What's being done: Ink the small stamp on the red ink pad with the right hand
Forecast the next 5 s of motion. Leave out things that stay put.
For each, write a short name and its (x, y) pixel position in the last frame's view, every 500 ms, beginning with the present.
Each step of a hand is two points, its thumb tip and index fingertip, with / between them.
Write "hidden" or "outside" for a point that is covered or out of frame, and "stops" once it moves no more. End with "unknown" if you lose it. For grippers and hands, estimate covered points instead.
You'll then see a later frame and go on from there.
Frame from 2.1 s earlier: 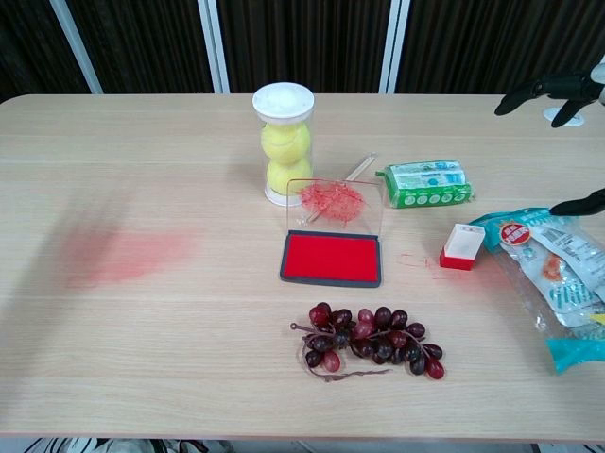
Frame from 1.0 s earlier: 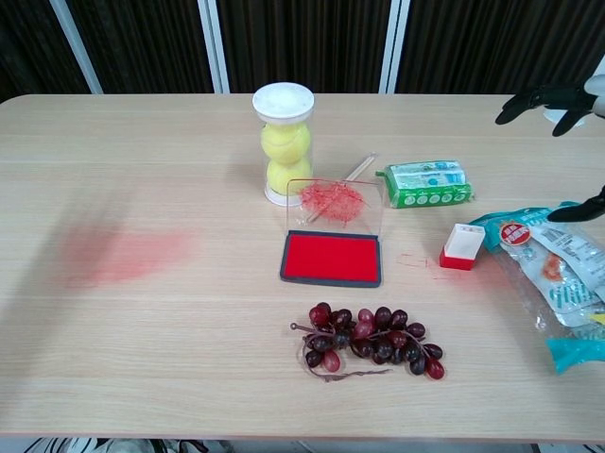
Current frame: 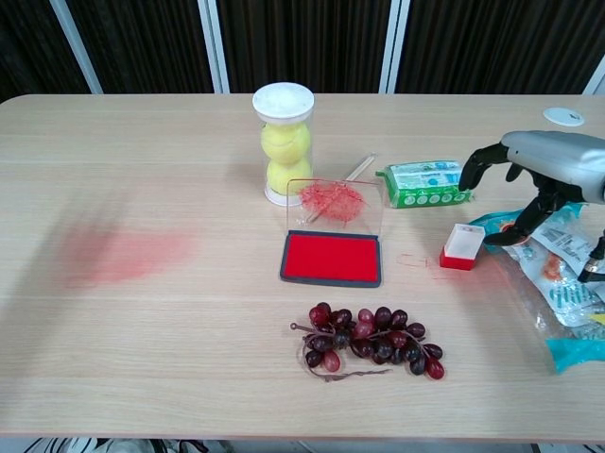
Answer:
small white and red stamp: (461, 247) (461, 247) (461, 247) (461, 246) (461, 244) (461, 243) (446, 235) (409, 215) (376, 226) (351, 228) (343, 239)
right robot hand: (485, 241)/(461, 189) (476, 246)/(462, 211) (468, 249)/(460, 224) (463, 248)/(458, 227) (460, 244)/(457, 225) (459, 243)/(457, 225) (443, 235)/(440, 215) (408, 216)/(403, 194) (374, 227)/(369, 206) (348, 229)/(345, 209) (340, 242)/(338, 221)

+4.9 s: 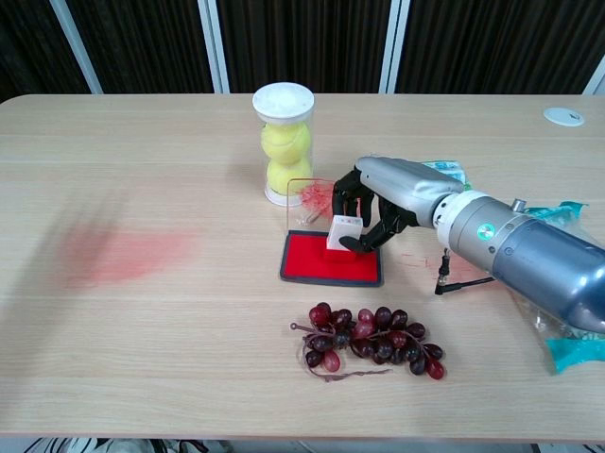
small white and red stamp: (343, 238) (340, 245) (341, 242) (341, 245) (357, 228) (403, 224) (426, 230) (430, 234) (432, 237) stops
right robot hand: (340, 241)/(338, 219) (337, 248)/(336, 227) (337, 243)/(337, 223) (337, 248)/(336, 228) (355, 230)/(353, 209) (402, 226)/(400, 204) (424, 232)/(423, 211) (429, 235)/(427, 214) (431, 238)/(429, 218) (433, 242)/(430, 222) (434, 243)/(430, 223)

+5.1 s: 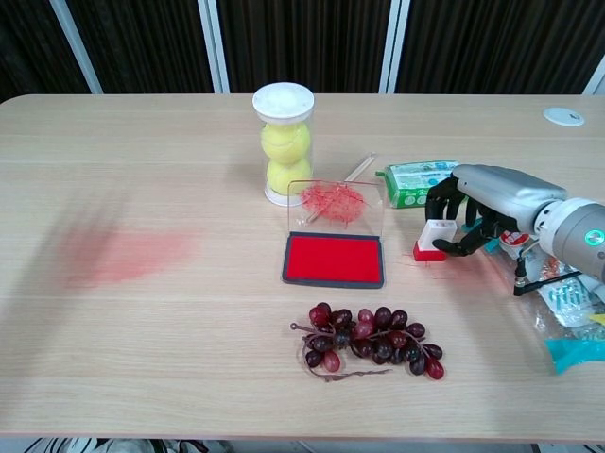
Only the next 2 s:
right robot hand: (434, 243)/(430, 223) (437, 240)/(429, 224) (440, 245)/(425, 222) (462, 238)/(438, 184) (496, 223)/(461, 125)

